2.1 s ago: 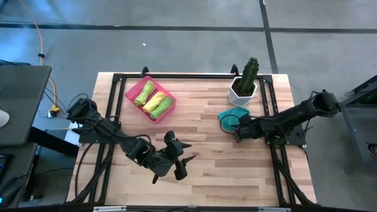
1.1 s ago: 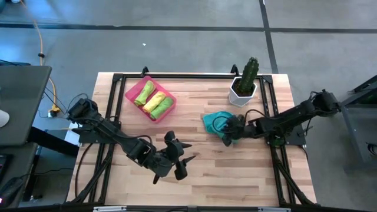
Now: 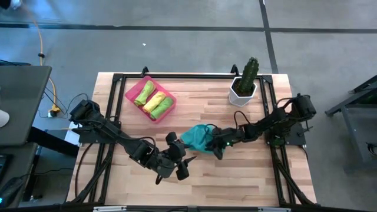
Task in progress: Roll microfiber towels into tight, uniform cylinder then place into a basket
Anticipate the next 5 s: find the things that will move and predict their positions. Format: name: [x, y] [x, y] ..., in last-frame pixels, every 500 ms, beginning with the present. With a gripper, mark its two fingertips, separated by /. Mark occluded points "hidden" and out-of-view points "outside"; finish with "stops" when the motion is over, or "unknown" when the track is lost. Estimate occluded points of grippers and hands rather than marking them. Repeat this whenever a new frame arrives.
teal microfiber towel: [199, 138] [201, 138] [203, 139] [203, 139] [204, 139] [204, 143] [202, 152] stops
robot's left gripper: [193, 146]/[197, 156] [193, 145]/[197, 155] [194, 137]/[198, 146] [192, 139]/[195, 147] [191, 132]/[195, 140] [187, 143]/[190, 151] [189, 153]/[190, 161] [192, 158]/[193, 165] [191, 160]/[192, 168] [192, 159]/[193, 167] [196, 156]/[197, 164]
robot's right gripper: [204, 149]/[205, 146] [204, 145]/[204, 141] [204, 145]/[205, 141] [205, 145]/[205, 141] [205, 144]/[205, 140] [204, 147]/[205, 144] [208, 162]/[206, 159] [216, 156]/[216, 152] [216, 154]/[216, 149] [216, 151]/[216, 151] [211, 152]/[211, 152]

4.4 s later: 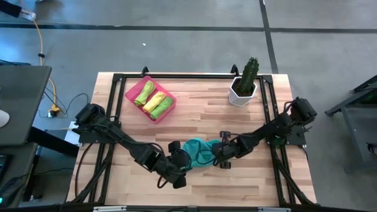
teal microfiber towel: [199, 153] [199, 153] [200, 154] [200, 149] [200, 146] [199, 146] [199, 146] [199, 146] [199, 146] [197, 149] [189, 159]
robot's left gripper: [191, 159]/[193, 167] [195, 157]/[196, 165] [200, 150]/[202, 158] [201, 139]/[204, 147] [201, 130]/[205, 137] [191, 131]/[195, 137] [181, 135]/[185, 141] [178, 132]/[182, 137] [184, 130]/[188, 135] [185, 144]/[185, 144] [176, 165]/[176, 165]
robot's right gripper: [216, 151]/[216, 150] [211, 152]/[211, 152] [209, 149]/[209, 149] [209, 136]/[209, 136] [208, 133]/[208, 133] [208, 134]/[208, 134] [208, 135]/[208, 135] [207, 135]/[207, 135] [206, 135]/[206, 134] [206, 135]/[206, 134] [201, 145]/[201, 142]

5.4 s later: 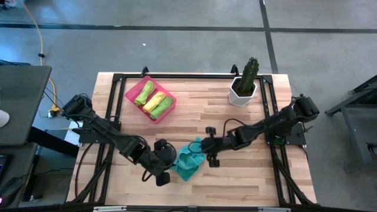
teal microfiber towel: [188, 160] [187, 160] [186, 161] [186, 162] [184, 165] [182, 167] [182, 171] stops
robot's left gripper: [176, 165]/[176, 165] [178, 162]/[178, 162] [180, 164]/[180, 164] [181, 166]/[181, 166] [175, 172]/[175, 172] [168, 176]/[168, 176] [165, 184]/[165, 184] stops
robot's right gripper: [200, 151]/[199, 148] [189, 155]/[189, 149] [187, 151]/[188, 145] [188, 147]/[188, 145] [186, 150]/[187, 147] [188, 158]/[188, 153] [191, 164]/[191, 158] [188, 172]/[186, 166] [182, 177]/[181, 170] [182, 166]/[181, 161] [183, 162]/[182, 156]

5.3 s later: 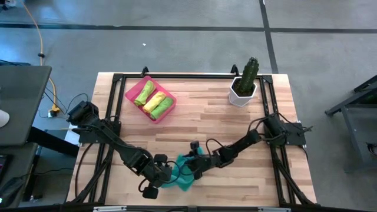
teal microfiber towel: [183, 171] [184, 166] [188, 155] [193, 129] [196, 112] [196, 114] [193, 114] [194, 142] stops
robot's left gripper: [164, 182]/[164, 182] [165, 179]/[165, 179] [167, 150]/[167, 150] [174, 118]/[174, 118] [175, 129]/[175, 129] [170, 98]/[170, 98] [172, 125]/[172, 125] [178, 170]/[178, 170] [173, 162]/[173, 162] [172, 151]/[172, 151] [171, 146]/[171, 146]
robot's right gripper: [183, 162]/[182, 157] [186, 154]/[186, 154] [201, 141]/[201, 141] [214, 104]/[214, 104] [217, 113]/[217, 113] [222, 92]/[222, 92] [221, 122]/[221, 122] [224, 156]/[224, 156] [216, 150]/[216, 150] [213, 138]/[213, 138] [211, 133]/[211, 133]

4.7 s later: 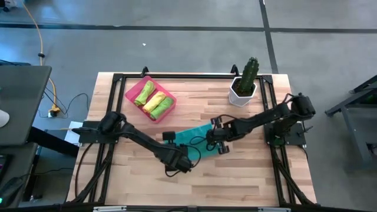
robot's left gripper: [172, 147]/[172, 147] [172, 143]/[172, 143] [170, 142]/[170, 142] [170, 140]/[170, 140] [170, 139]/[170, 139] [170, 139]/[170, 139] [171, 139]/[171, 139] [171, 139]/[171, 139] [171, 139]/[171, 139] [168, 138]/[168, 138] [169, 132]/[169, 132]
robot's right gripper: [212, 136]/[212, 136] [210, 132]/[210, 131] [209, 131]/[208, 130] [208, 128]/[208, 127] [208, 129]/[208, 127] [208, 131]/[206, 127] [207, 132]/[205, 127] [211, 133]/[210, 130] [211, 129]/[211, 128] [212, 128]/[212, 128] [210, 123]/[210, 123]

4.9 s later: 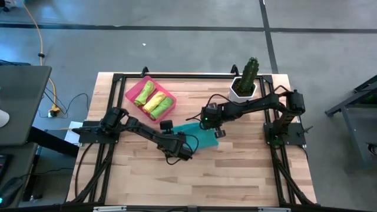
teal microfiber towel: [191, 138] [190, 137] [191, 135] [190, 135] [190, 133] [190, 133] [192, 130] [196, 137] [197, 141] [197, 141] [202, 139]
robot's left gripper: [169, 133]/[169, 133] [169, 132]/[169, 132] [169, 132]/[169, 132] [169, 132]/[169, 132] [167, 130]/[167, 130] [169, 130]/[169, 132] [163, 129]/[163, 134] [183, 154]/[183, 159] [188, 152]/[188, 157] [173, 163]/[173, 169] [156, 166]/[156, 172]
robot's right gripper: [210, 123]/[210, 123] [208, 121]/[208, 121] [209, 116]/[208, 113] [208, 125]/[207, 121] [208, 130]/[208, 126] [208, 130]/[208, 125] [209, 128]/[208, 124] [209, 117]/[208, 113] [206, 135]/[207, 131] [199, 152]/[201, 148] [211, 150]/[212, 146]

